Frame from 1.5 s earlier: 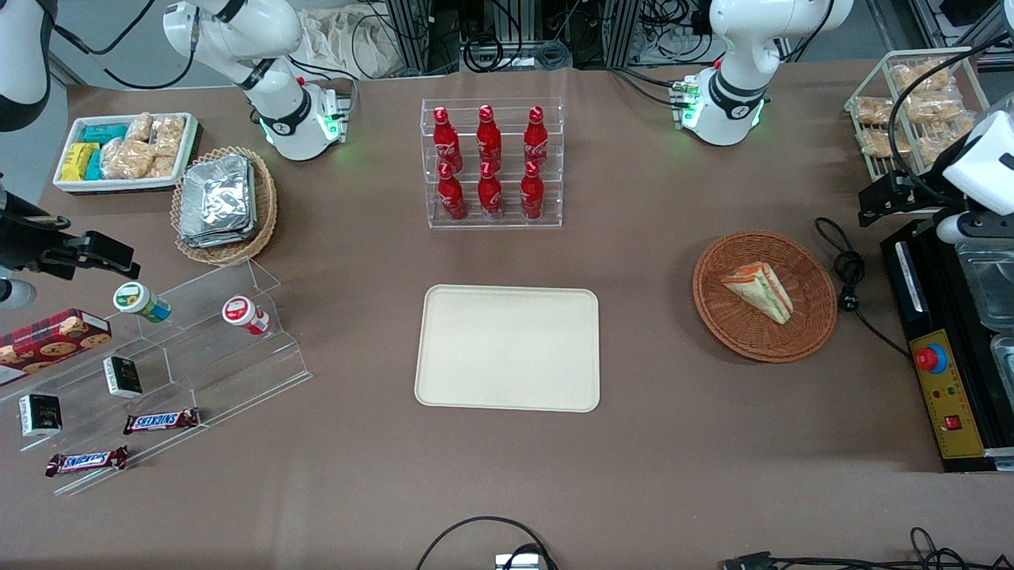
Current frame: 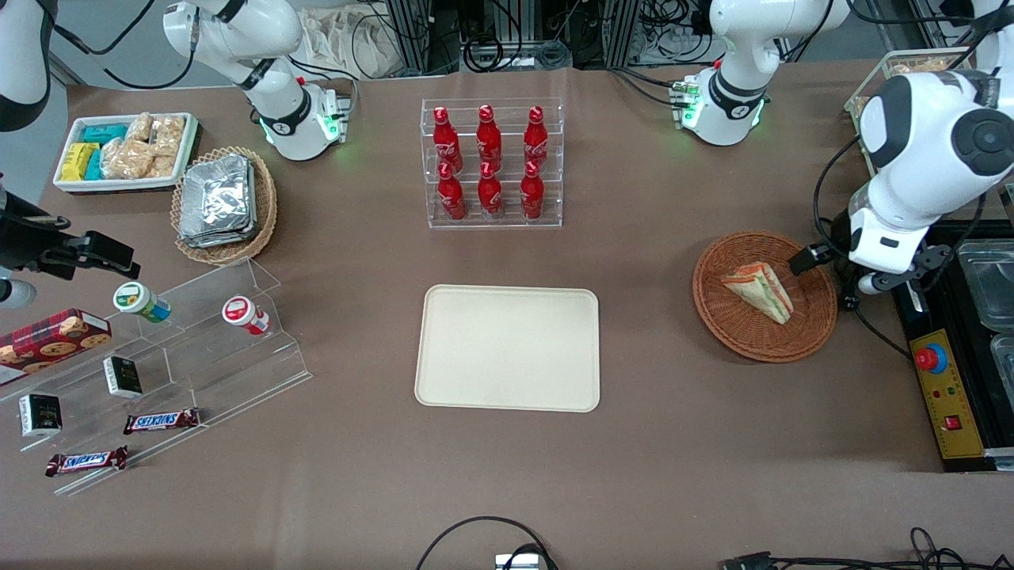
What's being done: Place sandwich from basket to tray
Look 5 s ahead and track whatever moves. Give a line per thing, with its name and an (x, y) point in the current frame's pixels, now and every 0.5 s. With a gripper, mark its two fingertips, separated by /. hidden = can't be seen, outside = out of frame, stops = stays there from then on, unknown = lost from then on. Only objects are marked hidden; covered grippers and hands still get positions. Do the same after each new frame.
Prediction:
wrapped triangular sandwich: (760, 290) (760, 290) (760, 290) (760, 290) (760, 291) (760, 293) (762, 293) (751, 296) (718, 305) (668, 322) (627, 337)
gripper: (796, 271)/(839, 251) (775, 280)/(811, 257) (761, 285)/(792, 262) (750, 292)/(779, 269) (750, 292)/(770, 276) (755, 290)/(764, 283) (756, 276)/(765, 274) (759, 275)/(769, 277) (720, 281)/(731, 283) (666, 298)/(677, 301) (626, 308)/(636, 311)

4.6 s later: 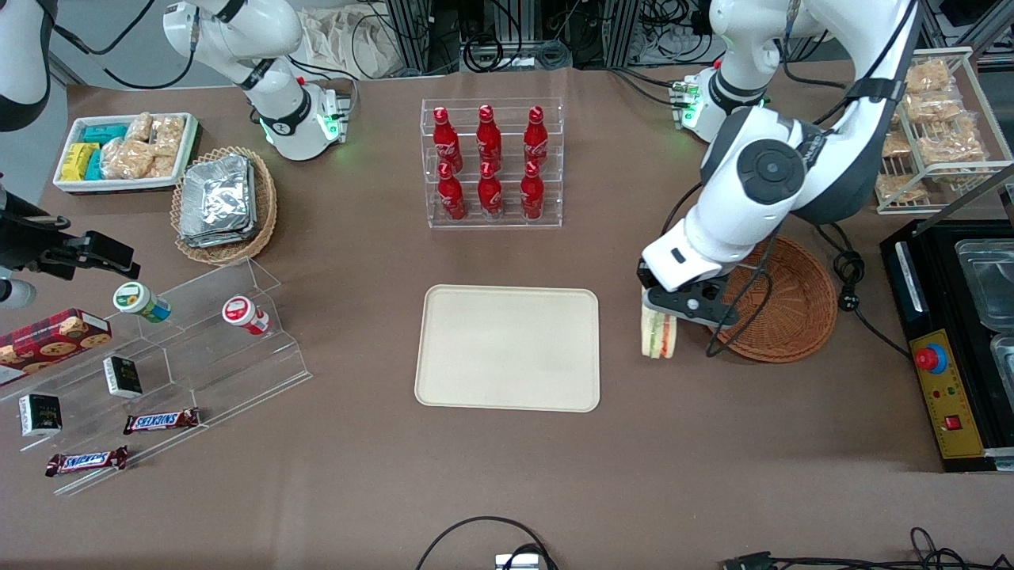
wrapped triangular sandwich: (657, 326) (620, 340) (590, 347) (580, 348) (571, 344) (562, 340) stops
gripper: (657, 299)/(668, 302) (618, 312)/(628, 315) (587, 320)/(596, 323) (580, 330)/(589, 332) (565, 328)/(574, 330) (560, 325)/(568, 327) (553, 324)/(577, 329) (554, 333)/(587, 337) (579, 346)/(616, 343) (653, 370)/(706, 353) (747, 356)/(806, 338)

